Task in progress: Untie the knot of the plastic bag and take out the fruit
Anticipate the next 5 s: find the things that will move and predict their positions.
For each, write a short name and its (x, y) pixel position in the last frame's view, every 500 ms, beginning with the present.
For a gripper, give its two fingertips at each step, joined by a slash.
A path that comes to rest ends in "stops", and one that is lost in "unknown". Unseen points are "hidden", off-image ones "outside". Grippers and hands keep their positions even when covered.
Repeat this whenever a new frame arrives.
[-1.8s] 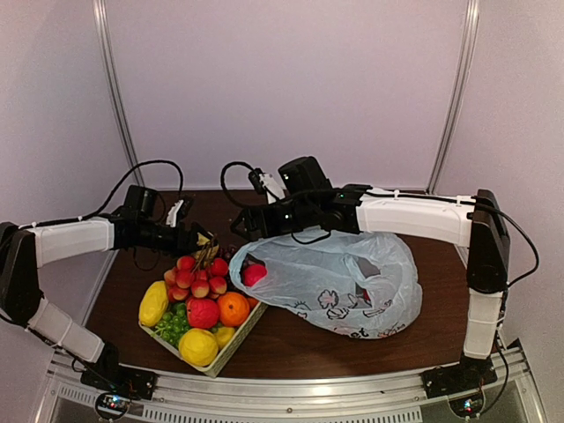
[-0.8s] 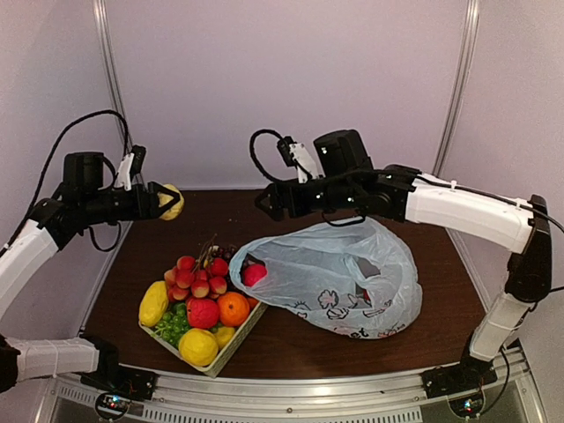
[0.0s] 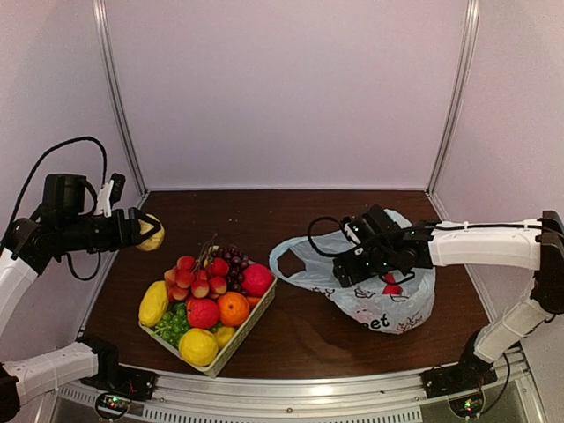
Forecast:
pale yellow wrinkled fruit: (149, 233) (150, 233) (151, 234) (150, 231) (149, 231) (147, 232) (147, 230) (161, 236) (180, 244) (201, 249) (208, 247)
light blue plastic bag: (366, 273) (393, 264) (388, 277) (383, 278) stops
woven basket of fruit: (208, 310) (208, 310) (208, 310) (208, 310) (208, 310) (208, 310) (224, 298) (239, 285) (252, 272) (256, 269) (256, 269)
red pomegranate: (390, 285) (405, 275) hidden hidden hidden hidden hidden hidden hidden hidden hidden
robot's left gripper: (141, 232)/(159, 226) (142, 232)/(161, 227) (143, 232)/(161, 227) (143, 231)/(161, 225) (141, 228)/(160, 222) (140, 231)/(158, 224) (140, 229)/(158, 222) (145, 232)/(162, 226) (173, 244)/(188, 240) (197, 244)/(212, 246) (204, 242)/(220, 246)
robot's right gripper: (335, 273)/(364, 262) (350, 219)/(380, 214) (279, 254)/(298, 247) (258, 261)/(272, 256) (257, 268)/(267, 265) (260, 268)/(262, 267) (278, 263)/(280, 263) (306, 254)/(308, 254) (305, 248)/(319, 249) (301, 236)/(324, 238) (304, 230)/(328, 233)

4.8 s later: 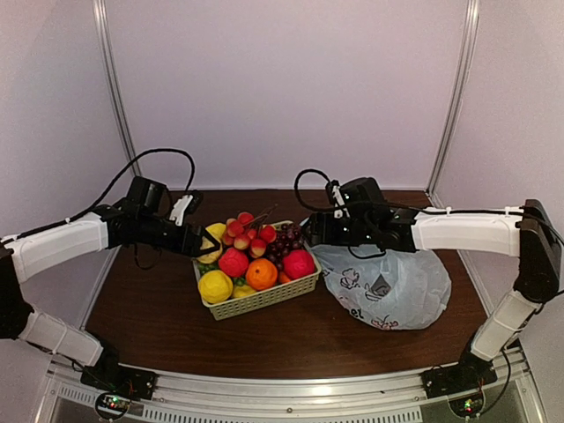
pale yellow wrinkled fruit: (208, 248) (209, 246) (180, 271) (138, 278) hidden hidden (116, 233) (119, 228) (126, 215) (132, 201) (165, 215)
robot's left gripper: (203, 244)/(219, 247) (206, 241)/(222, 244) (205, 237)/(224, 242) (177, 222)/(202, 223) (108, 270)/(134, 254) (98, 251)/(123, 236) (98, 238)/(122, 227) (107, 231)/(126, 225) (107, 233)/(124, 227) (97, 207)/(115, 199) (174, 212)/(189, 209)
robot's right gripper: (303, 229)/(327, 232) (304, 232)/(328, 234) (304, 233)/(328, 235) (305, 230)/(330, 231) (306, 222)/(333, 223) (308, 226)/(336, 225) (310, 228)/(337, 226) (307, 232)/(333, 230) (305, 232)/(330, 230) (318, 211)/(345, 210) (323, 211)/(348, 208)

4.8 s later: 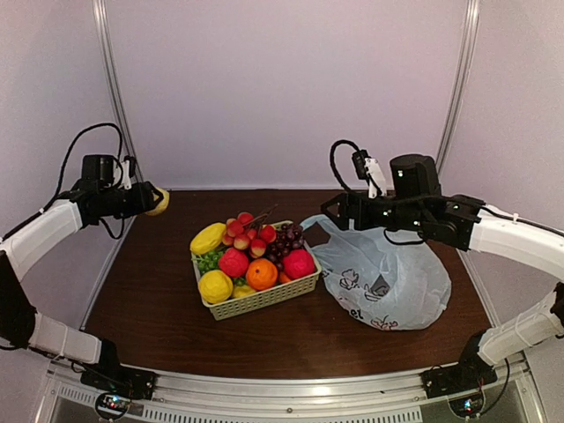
pale yellow wrinkled fruit: (155, 201) (176, 232) (191, 245) (201, 246) (205, 246) stops
robot's left gripper: (144, 203)/(161, 197) (176, 231)/(191, 230) (184, 239)/(199, 238) (190, 243)/(206, 244) (198, 242)/(214, 242) (200, 243)/(217, 243) (197, 242)/(219, 242) (192, 238)/(217, 238) (171, 213)/(200, 216) (183, 208)/(211, 213) (185, 208)/(209, 210)
robot's right gripper: (322, 208)/(348, 206) (322, 212)/(347, 209) (322, 216)/(347, 212) (323, 218)/(347, 214) (323, 222)/(347, 218) (324, 223)/(348, 219) (324, 222)/(349, 218) (324, 222)/(349, 218) (347, 212)/(374, 207) (381, 187)/(407, 188) (366, 209)/(400, 206)

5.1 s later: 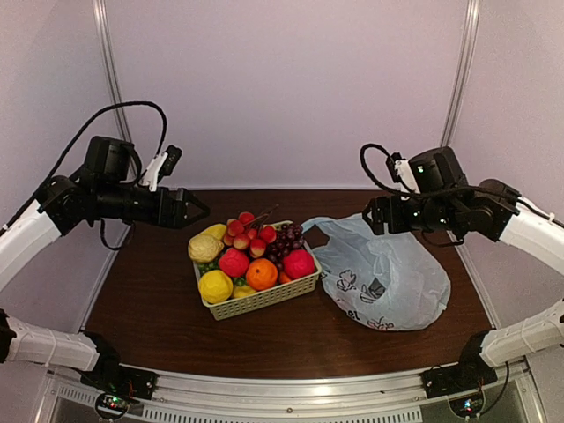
light blue plastic bag: (382, 274) (380, 268) (365, 251) (357, 264) (352, 286) (350, 302) (352, 303) (350, 300) (346, 307) (346, 312) (350, 310)
red pomegranate: hidden hidden hidden hidden hidden (351, 319) (354, 322) (356, 322) (370, 323) (380, 322) (377, 320)
robot's left gripper: (185, 210)/(209, 212) (190, 211)/(212, 214) (237, 207)/(257, 216) (248, 201)/(268, 211) (301, 256)/(320, 281) (316, 278)/(317, 278) (323, 268)/(323, 268) (322, 263)/(322, 263) (310, 265)/(310, 265) (298, 285)/(298, 285) (300, 300)/(300, 300)
robot's right gripper: (364, 214)/(398, 210) (388, 218)/(388, 218) (423, 193)/(423, 193) (417, 202)/(417, 202) (399, 209)/(399, 209) (397, 220)/(398, 217) (414, 200)/(417, 190) (335, 282)/(341, 259) (354, 327)/(373, 315) (379, 352)/(407, 340) (369, 312)/(400, 307)

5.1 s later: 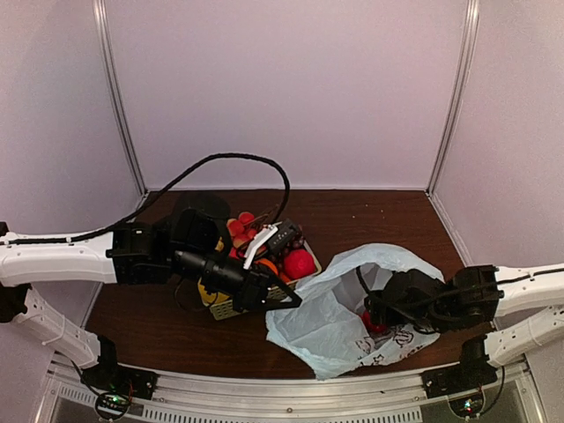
light blue plastic bag: (351, 309) (357, 301) (355, 299) (367, 289) (390, 287) (395, 300) (389, 302) (384, 304) (379, 306) (375, 308) (375, 308)
red pomegranate: (376, 320) hidden (376, 298) (380, 286) (369, 308) (372, 262) (356, 203) (318, 208) (279, 213) (243, 218) (225, 229)
robot's left gripper: (299, 303)/(300, 303) (299, 303)/(299, 303) (297, 298)/(297, 298) (317, 282)/(317, 282) (352, 240)/(352, 240) (357, 243)/(366, 247) (293, 188)/(319, 197) (195, 214)/(221, 213) (169, 240)/(195, 233) (173, 247)/(198, 239) (180, 252)/(200, 245)
robot's right gripper: (365, 302)/(398, 299) (356, 305)/(389, 300) (363, 300)/(384, 297) (374, 274)/(389, 271) (358, 307)/(366, 297) (368, 251)/(370, 243) (352, 186)/(364, 186) (306, 206)/(325, 204) (255, 212)/(277, 203) (227, 219)/(249, 208) (210, 229)/(232, 219)

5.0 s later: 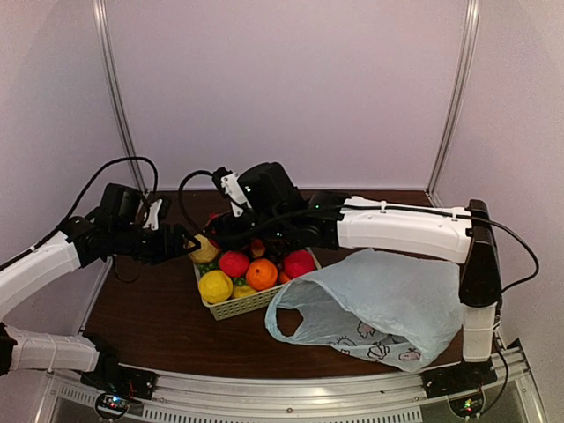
pale yellow wrinkled fruit: (204, 249) (202, 249) (201, 250) (200, 251) (199, 251) (199, 251) (199, 250) (199, 249) (196, 251) (194, 253) (191, 255)
red pomegranate: (223, 230) hidden hidden hidden hidden hidden hidden hidden (214, 237) stops
robot's left gripper: (180, 252)/(200, 245) (184, 251)/(200, 245) (185, 252)/(200, 247) (185, 252)/(200, 247) (185, 255)/(200, 250) (183, 256)/(200, 251) (188, 256)/(205, 250) (188, 256)/(206, 250) (184, 258)/(204, 252) (182, 258)/(201, 253) (181, 264)/(201, 259)

